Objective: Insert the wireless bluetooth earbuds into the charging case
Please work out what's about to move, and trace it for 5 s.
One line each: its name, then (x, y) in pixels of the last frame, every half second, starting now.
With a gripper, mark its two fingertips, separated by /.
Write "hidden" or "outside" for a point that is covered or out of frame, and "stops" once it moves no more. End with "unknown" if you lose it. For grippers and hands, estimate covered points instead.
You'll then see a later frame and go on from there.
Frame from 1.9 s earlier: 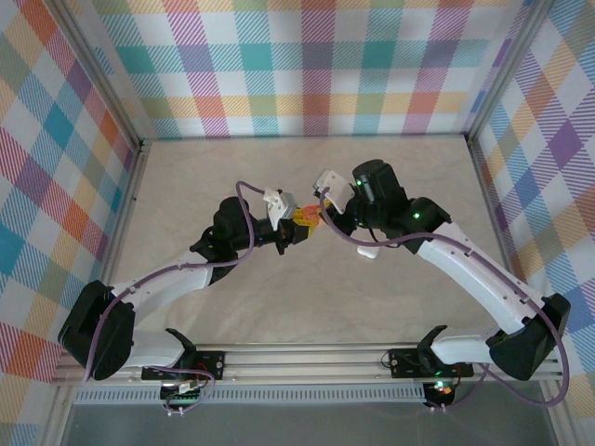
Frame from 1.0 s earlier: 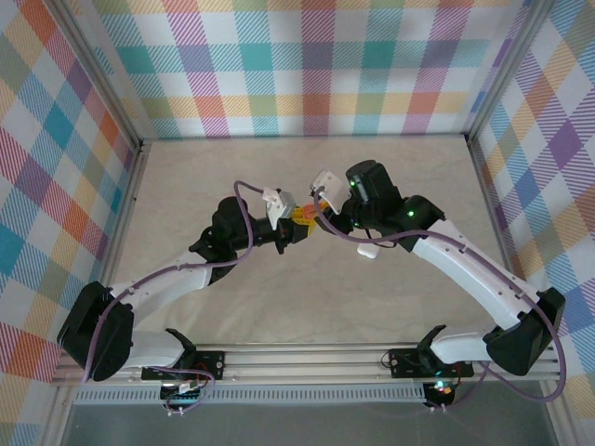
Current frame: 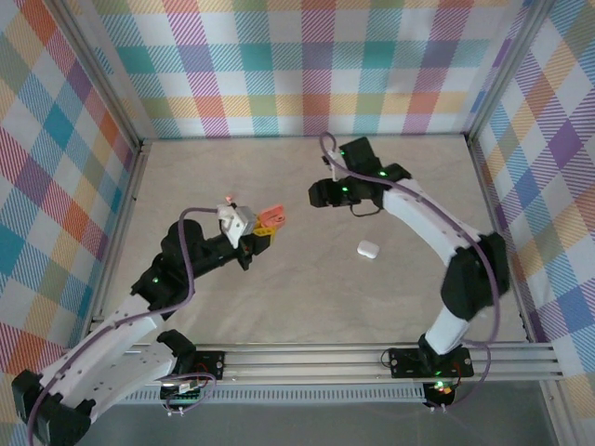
pink charging case: (271, 217) (259, 226) (246, 235) (239, 241) (240, 242) (236, 244) (233, 246) (230, 248) (229, 248) (234, 248) (250, 247)
pink earbud: (230, 199) hidden hidden hidden (230, 200) hidden hidden hidden hidden (230, 220) (264, 218)
pink earbud: (279, 219) (266, 228) (254, 237) (247, 243) (247, 243) (244, 246) (240, 248) (238, 249) (237, 250) (242, 250) (258, 249)
robot's left gripper: (271, 222)/(274, 227) (242, 241)/(246, 245) (238, 246)/(242, 250) (239, 247)/(243, 251) (239, 247)/(243, 252) (239, 247)/(242, 252) (234, 249)/(238, 253) (231, 252)/(235, 257) (228, 254)/(232, 259) (228, 254)/(232, 259) (236, 252)/(240, 257)
robot's right gripper: (311, 198)/(327, 196) (238, 192)/(252, 189) (227, 204)/(238, 199) (219, 195)/(233, 191) (219, 188)/(233, 187) (216, 195)/(230, 193) (217, 202)/(228, 200) (217, 211)/(223, 208) (218, 214)/(220, 212) (226, 221)/(227, 221) (266, 214)/(266, 214)

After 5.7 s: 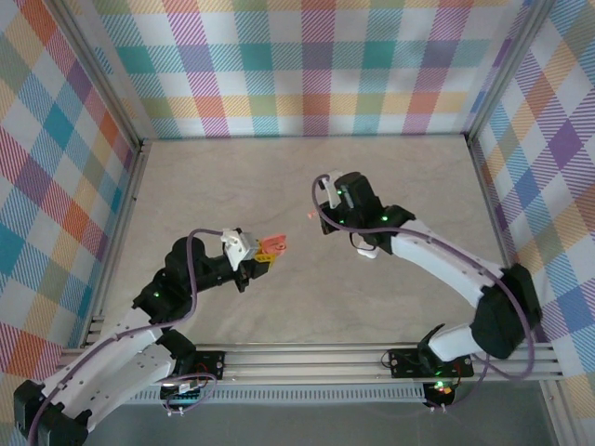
pink charging case: (272, 245) (274, 238) (275, 234) (275, 235) (274, 236) (272, 236) (271, 236) (270, 238) stops
pink earbud: (311, 216) (322, 199) (328, 189) hidden hidden hidden (333, 199) hidden (332, 199) stops
pink earbud: (280, 247) (282, 240) (282, 236) (282, 237) (282, 238) (279, 238) (278, 238) (277, 240) stops
robot's left gripper: (272, 249)/(275, 254) (280, 240)/(283, 245) (273, 237)/(276, 242) (274, 239)/(277, 244) (273, 240)/(276, 245) (270, 241)/(273, 245) (269, 241)/(272, 245) (268, 242)/(272, 247) stops
robot's right gripper: (322, 208)/(322, 208) (334, 205)/(336, 204) (325, 171)/(335, 170) (314, 181)/(325, 178) (318, 190)/(328, 186) (322, 198)/(331, 193) (331, 190)/(343, 190) (328, 199)/(335, 203) (328, 193)/(335, 197) (329, 190)/(337, 194) (338, 189)/(345, 193)

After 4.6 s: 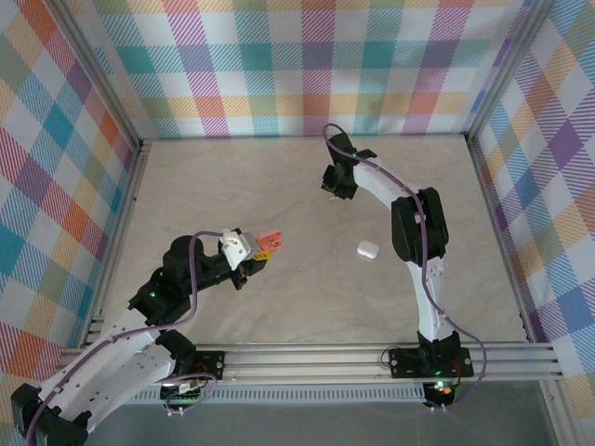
pink charging case: (270, 242) (270, 242) (270, 243) (269, 244) (269, 244) (276, 241) (285, 238) (310, 230) (322, 216) stops
pink earbud: (334, 198) (335, 198) (335, 198) (333, 198) (331, 199) hidden hidden (346, 194) (336, 210) (330, 213) (329, 213)
pink earbud: (277, 243) (277, 243) (277, 245) (277, 246) (276, 246) (283, 243) (292, 240) (317, 232) (329, 217) stops
robot's left gripper: (267, 246)/(270, 251) (267, 246)/(270, 251) (267, 247)/(270, 252) (267, 248)/(270, 253) (266, 249)/(269, 254) (266, 249)/(269, 253) (279, 242)/(282, 247) (311, 237)/(313, 241) (321, 217)/(325, 222) (322, 216)/(325, 220) (324, 220)/(327, 225)
robot's right gripper: (329, 188)/(336, 192) (340, 189)/(347, 193) (336, 191)/(343, 195) (332, 196)/(338, 199) (332, 196)/(335, 197) (335, 190)/(337, 191) (349, 182)/(349, 182) (353, 188)/(354, 188) (340, 210)/(341, 210) (333, 209)/(333, 209) (325, 211)/(325, 211)

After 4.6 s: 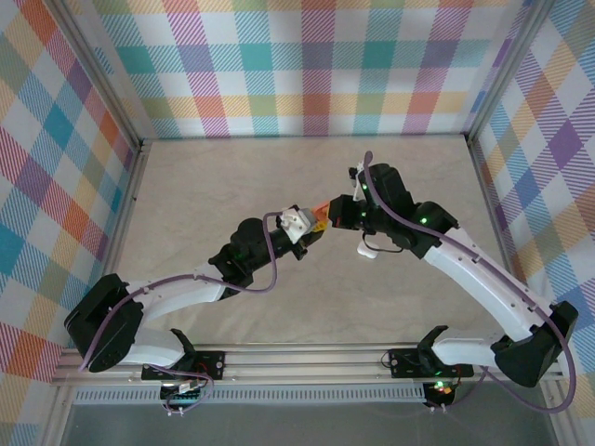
pink charging case: (322, 212) (321, 211) (321, 211) (312, 211) (298, 218) (295, 222) (302, 222) (307, 223) (306, 222) (301, 218) (295, 219)
pink earbud: (329, 213) (329, 214) (329, 214) (328, 214) hidden (328, 207) (310, 210) (302, 215) (305, 213) (312, 207) (316, 208)
pink earbud: (327, 214) (327, 213) (326, 213) (319, 213) (305, 220) (302, 223) (309, 224) (313, 226) hidden (308, 220) (302, 221)
robot's left gripper: (322, 216)/(326, 221) (324, 220)/(327, 225) (322, 218)/(325, 223) (316, 216)/(319, 220) (298, 221)/(301, 226) (291, 230)/(294, 234) (304, 229)/(305, 234) (308, 228)/(310, 233) (309, 226)/(310, 231) (296, 221)/(299, 227) (290, 222)/(293, 227)
robot's right gripper: (330, 209)/(330, 209) (325, 211)/(325, 211) (330, 212)/(331, 212) (336, 212)/(337, 212) (346, 229)/(346, 229) (338, 212)/(339, 212) (314, 210)/(314, 210) (310, 212)/(310, 212) (309, 213)/(309, 213) (317, 206)/(317, 206) (318, 205)/(318, 204)

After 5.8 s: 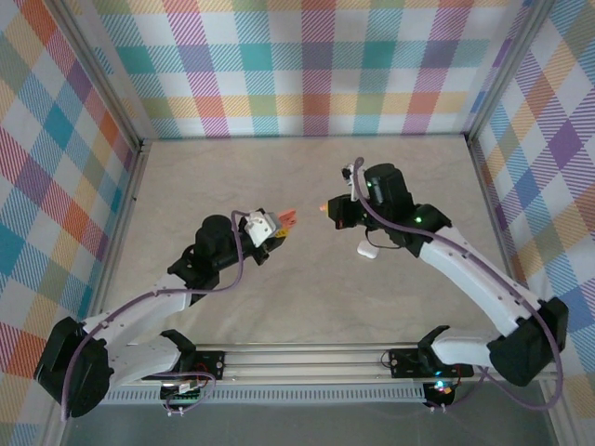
pink charging case: (285, 219) (276, 223) (267, 227) (268, 231) (273, 235) (277, 240) (278, 238) (280, 237) (280, 237) (282, 234) (291, 228)
pink earbud: (323, 208) hidden hidden hidden hidden (342, 238) (342, 238) (342, 238) (341, 238) (343, 230) hidden
pink earbud: (292, 221) (283, 225) (273, 229) (275, 233) (279, 237) (284, 242) (285, 240) (286, 239) (286, 239) (289, 236) (298, 230)
robot's left gripper: (283, 223)/(286, 228) (269, 230)/(272, 234) (263, 232)/(266, 236) (260, 234)/(264, 238) (265, 240)/(268, 244) (274, 243)/(277, 247) (277, 242)/(280, 246) (277, 241)/(280, 245) (277, 241)/(280, 245) (278, 241)/(281, 244) (289, 232)/(292, 236)
robot's right gripper: (328, 206)/(328, 206) (347, 230)/(348, 230) (342, 230)/(345, 229) (326, 240)/(333, 237) (328, 224)/(340, 224) (333, 233)/(346, 234) (335, 231)/(348, 232) (334, 234)/(346, 233) (337, 234)/(344, 233) (340, 225)/(345, 225) (338, 201)/(341, 201)

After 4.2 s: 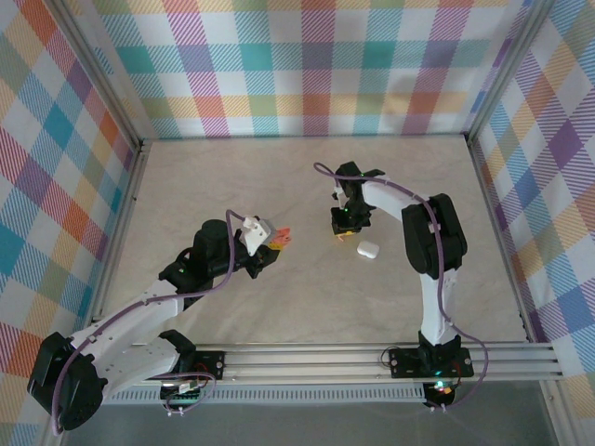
pink charging case: (280, 237) (284, 232) (295, 224) (300, 217) (298, 212) (297, 209) (297, 206) (297, 203) (297, 203) (298, 207) (298, 209)
pink earbud: (341, 239) (344, 224) (321, 201) (313, 202) (300, 205) (292, 206) (293, 206) hidden hidden hidden (297, 213)
pink earbud: (286, 239) (290, 234) (303, 226) hidden hidden hidden hidden hidden hidden hidden hidden
robot's left gripper: (277, 241)/(280, 245) (281, 237)/(284, 240) (294, 229)/(297, 233) (301, 218)/(303, 221) (302, 215)/(304, 219) (302, 215)/(304, 219) (301, 211)/(303, 215) (299, 209)/(302, 212) (299, 209)/(302, 213) (299, 214)/(302, 219) (299, 216)/(302, 220)
robot's right gripper: (338, 233)/(343, 233) (341, 217)/(345, 218) (333, 195)/(335, 194) (309, 199)/(311, 198) (300, 199)/(302, 198) (296, 201)/(298, 200) (299, 201)/(301, 199) (298, 201)/(300, 200) (298, 201)/(300, 200) (299, 206)/(301, 205) (301, 207)/(303, 206)

